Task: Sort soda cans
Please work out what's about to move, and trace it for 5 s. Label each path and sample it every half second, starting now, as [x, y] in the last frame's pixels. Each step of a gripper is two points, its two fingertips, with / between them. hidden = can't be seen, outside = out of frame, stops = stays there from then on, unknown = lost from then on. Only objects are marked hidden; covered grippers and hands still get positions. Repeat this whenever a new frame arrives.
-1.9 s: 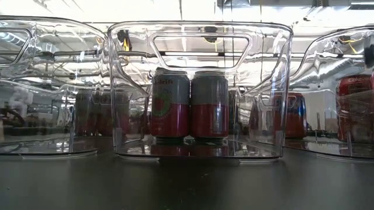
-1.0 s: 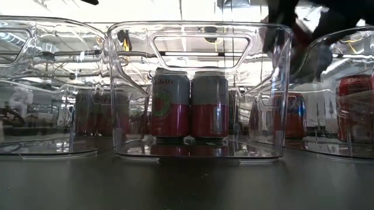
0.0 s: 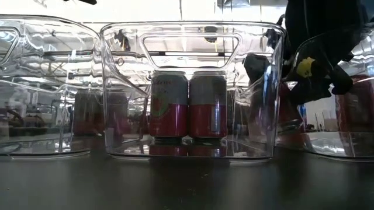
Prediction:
red Coca-Cola can: [276, 106] [279, 105] [279, 105] [278, 106] [282, 105] [287, 104] [293, 103] stops
robot's left gripper: [97, 4]/outside [97, 4]/outside [97, 4]/outside [98, 3]/outside [98, 2]/outside outside stops
robot's right gripper: [254, 108]/[282, 108] [258, 107]/[285, 107] [258, 106]/[285, 106] [255, 106]/[286, 105] [260, 100]/[292, 100] [270, 98]/[301, 99] [270, 71]/[300, 79] [307, 21]/[343, 50] outside/[369, 28] [335, 26]/[360, 38] [322, 74]/[331, 75]

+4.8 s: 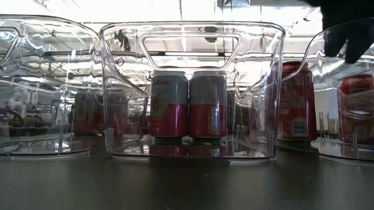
red Coca-Cola can: [293, 103] [293, 103] [289, 104] [282, 105] stops
robot's right gripper: [328, 60]/[346, 65] [327, 100]/[329, 100] [306, 124]/[306, 124] [287, 117]/[287, 117] [304, 58]/[304, 58] outside outside outside outside outside outside

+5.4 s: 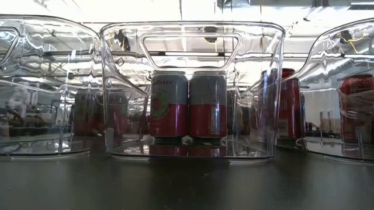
pink and white Spindrift can: [87, 113] [87, 113] [87, 113] [87, 113] [87, 113] [86, 112] [85, 111] [87, 103] [104, 53] [141, 25] [174, 6]
robot's left gripper: outside [114, 4]/outside [108, 57]/[107, 46] [106, 73]/[103, 65] [102, 77]/[101, 71] [96, 99]/[94, 94] [92, 108]/[91, 106] [83, 101]/[85, 101] [94, 53]/[102, 48] [131, 3]/outside outside
robot's right gripper: outside [356, 11]/[356, 11] [337, 9]/[337, 9] [332, 7]/[332, 7] [332, 8]/[332, 8] [331, 7]/[331, 7] [330, 4]/[330, 4] [330, 3]/[330, 3] [331, 4]/[331, 4] [332, 3]/[332, 3] [340, 3]/[340, 3]

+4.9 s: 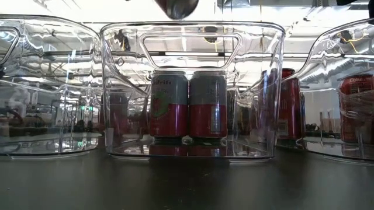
pink and white Spindrift can: [175, 2] [170, 32] [166, 62] [162, 87] [164, 93] [162, 96] stops
robot's left gripper: outside [160, 27]/outside [153, 66]/[164, 45] [159, 80]/[172, 63] [164, 81]/[177, 65] [156, 91]/[170, 77] [153, 87]/[166, 65] [171, 29]/outside [141, 36]/[142, 35] [118, 58]/[126, 58] [121, 69]/[129, 71]
robot's right gripper: [340, 3]/[340, 3] outside outside outside outside outside outside outside outside outside outside

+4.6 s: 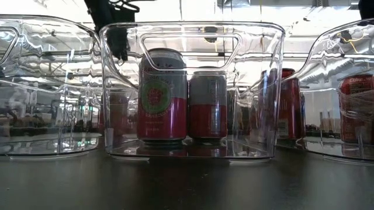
pink and white Spindrift can: [115, 113] [115, 113] [115, 113] [114, 112] [123, 94] [160, 32] [194, 3] [209, 24] [214, 59] [215, 95] [215, 96]
robot's left gripper: [118, 59]/[127, 60] [124, 74]/[130, 73] [115, 93]/[121, 92] [113, 106]/[120, 104] [120, 93]/[127, 89] [158, 27]/[164, 6] outside [209, 5]/outside [210, 55]/[224, 33] [212, 83]/[229, 66] [215, 84]/[233, 63]

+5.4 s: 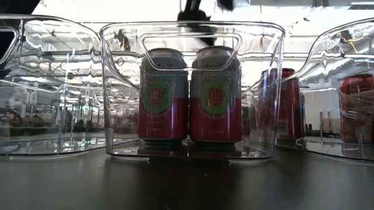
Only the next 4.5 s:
robot's left gripper: [212, 47]/[229, 13] [156, 4]/outside [143, 6]/outside [88, 26]/outside [74, 11]/outside [80, 17]/outside outside outside outside outside

